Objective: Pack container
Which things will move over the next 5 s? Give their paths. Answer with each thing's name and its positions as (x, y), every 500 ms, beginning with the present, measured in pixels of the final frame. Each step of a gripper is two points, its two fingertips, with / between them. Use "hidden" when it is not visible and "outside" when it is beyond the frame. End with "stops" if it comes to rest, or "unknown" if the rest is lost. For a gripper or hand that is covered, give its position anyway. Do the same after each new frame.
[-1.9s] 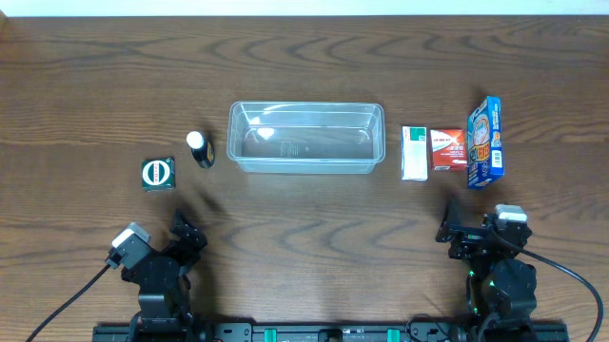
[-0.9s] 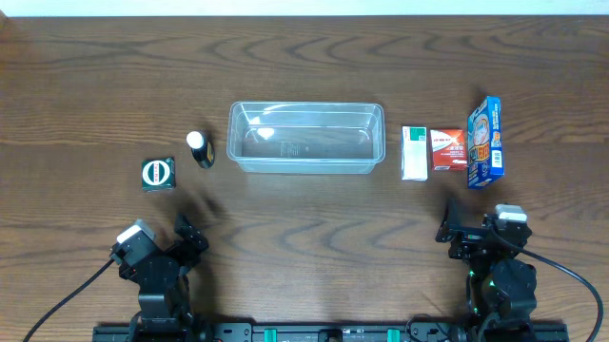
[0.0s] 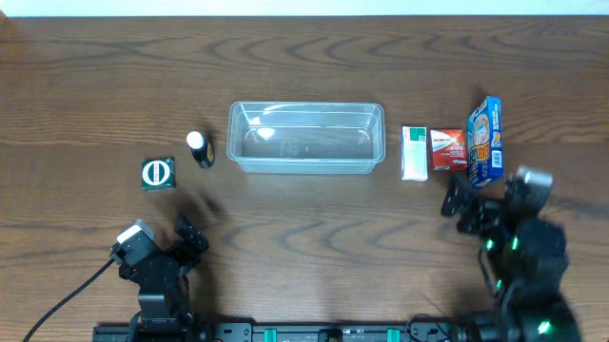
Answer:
blue printed carton: (485, 143) (485, 143) (485, 143) (484, 144) (482, 145) (482, 145) (482, 145) (490, 124) (470, 98) (433, 78) hidden
robot's right gripper: (455, 171)/(503, 181) (459, 103)/(507, 114) (486, 111)/(524, 129) (480, 133)/(502, 143) (496, 114)/(503, 117) (494, 93)/(522, 106) (476, 136)/(493, 145) (480, 138)/(488, 142) (495, 101)/(497, 102) (380, 105)/(381, 104) (350, 102)/(350, 102)

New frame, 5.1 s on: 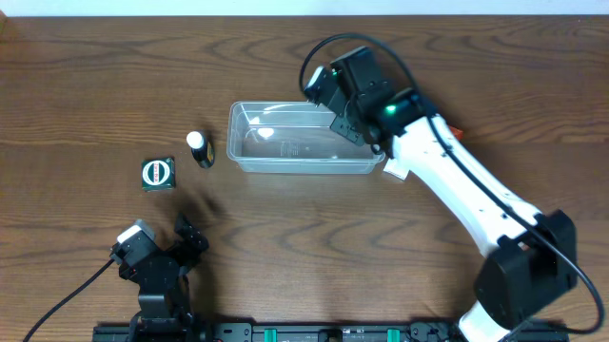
blue printed carton: hidden hidden hidden (330, 120) (330, 120) (330, 120) (330, 128) (330, 139) (330, 147) stops
robot's right gripper: (349, 107)/(349, 107) (333, 125)/(334, 124) (341, 135)/(342, 118) (337, 107)/(338, 104) (339, 109)/(339, 109) (332, 102)/(332, 102) (325, 124)/(325, 124) (332, 125)/(332, 125) (420, 109)/(445, 117) (434, 120)/(467, 144) (424, 125)/(454, 152)

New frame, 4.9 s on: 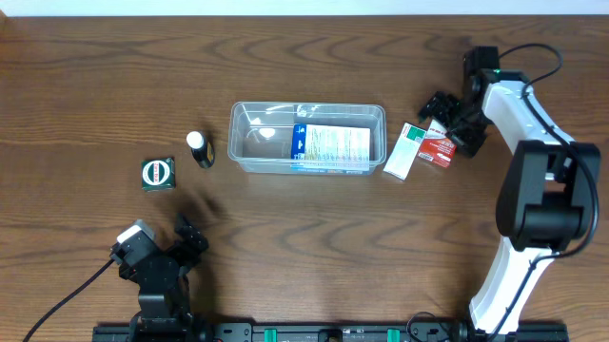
small red box: (440, 143) (436, 144) (436, 104) (352, 101) (347, 115) (352, 131) stops
white and green box: (404, 151) (401, 150) (401, 150) (401, 150) (401, 150) (401, 150) (401, 150) (401, 150) (401, 151) (409, 157) (417, 163)
robot's right gripper: (424, 122)/(455, 150) (430, 137)/(447, 152) (442, 105)/(461, 119) (334, 110)/(355, 93) (347, 124)/(357, 104) (351, 140)/(356, 116) (352, 141)/(364, 98) (387, 109)/(427, 107) (401, 120)/(430, 143) (399, 138)/(427, 159) (423, 148)/(455, 172)

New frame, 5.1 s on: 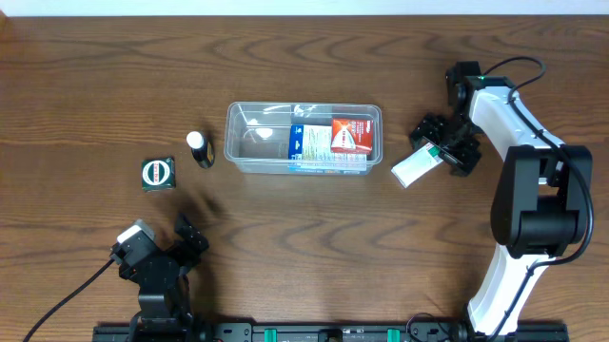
white and green box: (419, 164) (410, 126) (400, 84) (347, 81) (315, 108) (306, 128) (301, 134) (300, 137) (300, 139) (300, 141) hidden
robot's right gripper: (418, 148)/(452, 173) (411, 164)/(428, 178) (427, 105)/(440, 115) (318, 100)/(332, 89) (312, 122)/(317, 108) (300, 124)/(302, 111) (300, 135)/(302, 123) (309, 140)/(310, 128) (311, 143)/(316, 117) (314, 130)/(316, 122) (266, 139)/(266, 139)

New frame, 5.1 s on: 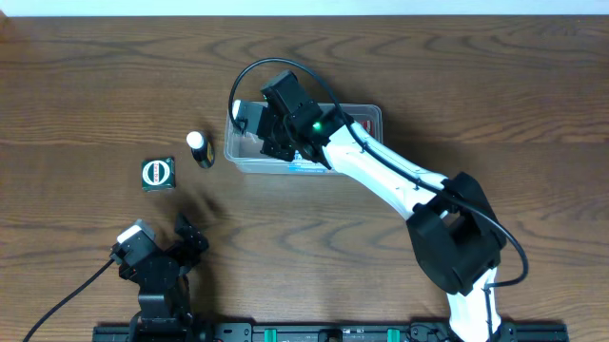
small red box: (351, 136) hidden hidden (354, 146) (355, 145) (355, 143) (355, 143) (354, 143) (354, 154) stops
white and green box: hidden hidden (300, 144) (303, 150) (304, 151) stops
robot's right gripper: (261, 134)/(261, 134) (266, 132)/(266, 132) (284, 125)/(284, 125) (300, 135)/(300, 135) (311, 118)/(311, 118) (309, 127)/(309, 127) (335, 114)/(336, 114) (347, 113)/(348, 112) (350, 131)/(350, 131) (346, 130)/(352, 127) (355, 85)/(382, 76)

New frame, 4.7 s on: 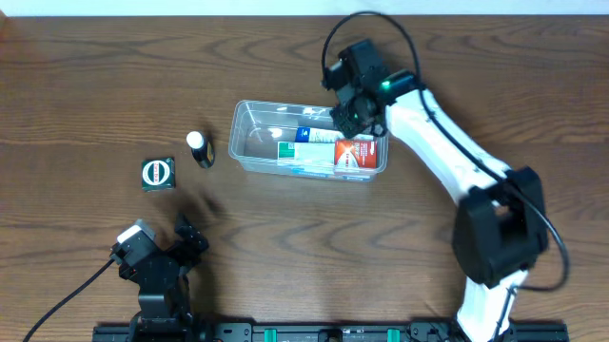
robot's left gripper: (143, 228)/(185, 205) (143, 228)/(185, 205) (143, 228)/(185, 205) (159, 224)/(196, 202) (161, 194)/(203, 171) (156, 107)/(209, 98) (172, 128)/(213, 125) (184, 123)/(210, 122) (190, 126)/(204, 125) (186, 119)/(198, 119) (219, 77)/(232, 79)
robot's right gripper: (342, 120)/(352, 114) (406, 80)/(449, 84) (448, 83)/(498, 102) stops

